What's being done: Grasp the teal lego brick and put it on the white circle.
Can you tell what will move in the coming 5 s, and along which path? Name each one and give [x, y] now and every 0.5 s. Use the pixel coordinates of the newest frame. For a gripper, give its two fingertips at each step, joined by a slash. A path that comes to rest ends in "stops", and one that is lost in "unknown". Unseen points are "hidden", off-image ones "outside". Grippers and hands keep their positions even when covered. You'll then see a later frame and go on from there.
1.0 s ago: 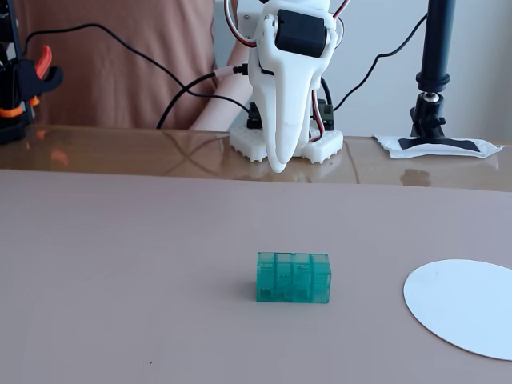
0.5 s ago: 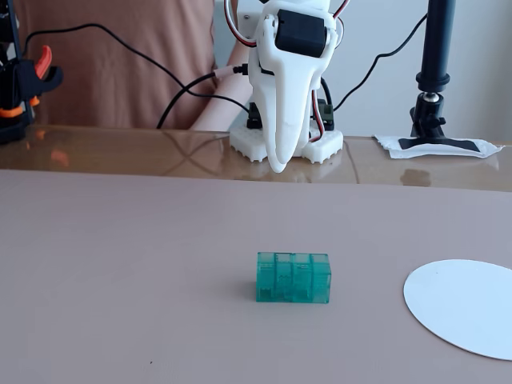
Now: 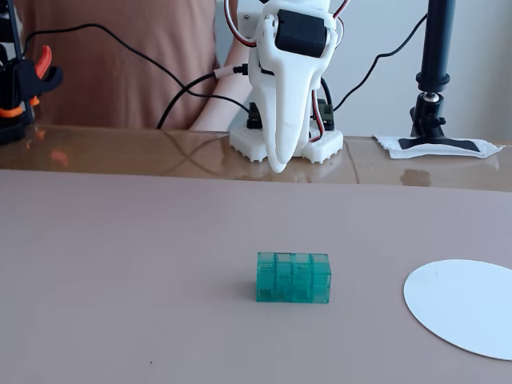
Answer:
teal translucent lego brick: [294, 278] [294, 278] [294, 278] [294, 278] [294, 278] [294, 278] [294, 278] [294, 278] [297, 276] [306, 176] [399, 89]
white robot gripper: [278, 170]/[282, 162] [278, 170]/[282, 162] [278, 170]/[282, 162] [274, 172]/[279, 163] [271, 174]/[275, 165] [267, 176]/[272, 167] [275, 211]/[295, 219] [283, 246]/[318, 271] [284, 266]/[308, 291] [291, 177]/[310, 195] [379, 93]/[424, 104]

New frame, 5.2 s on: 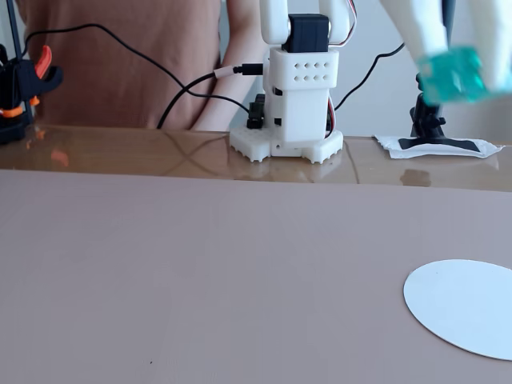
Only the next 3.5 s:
teal translucent lego brick: [457, 75] [475, 201] [483, 267] [485, 290] stops
white robot gripper: [435, 80]/[497, 89] [458, 204]/[508, 222] [464, 237]/[510, 246] outside outside outside [289, 56]/[295, 52] [290, 126]/[297, 116]

